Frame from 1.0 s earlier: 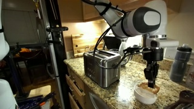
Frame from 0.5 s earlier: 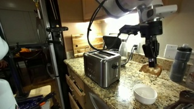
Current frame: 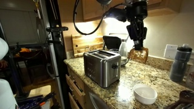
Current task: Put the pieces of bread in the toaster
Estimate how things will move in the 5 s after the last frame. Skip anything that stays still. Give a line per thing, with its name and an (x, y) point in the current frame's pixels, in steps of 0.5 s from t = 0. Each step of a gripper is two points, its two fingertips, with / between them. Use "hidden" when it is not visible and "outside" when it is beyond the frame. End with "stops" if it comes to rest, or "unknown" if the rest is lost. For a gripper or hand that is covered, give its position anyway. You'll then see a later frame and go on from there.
slice of toasted bread: (139, 55) (121, 49) (107, 49) (96, 52) (89, 51) (88, 50) (93, 49) (94, 52) (95, 53) (95, 54) (95, 55)
gripper: (139, 50)/(140, 50) (119, 42)/(121, 42) (106, 43)/(108, 44) (93, 47)/(95, 47) (86, 46)/(88, 46) (86, 44)/(88, 44) (91, 44)/(93, 44) (92, 47)/(94, 47) (93, 47)/(95, 46) (93, 48)/(95, 47) (93, 49)/(97, 49)

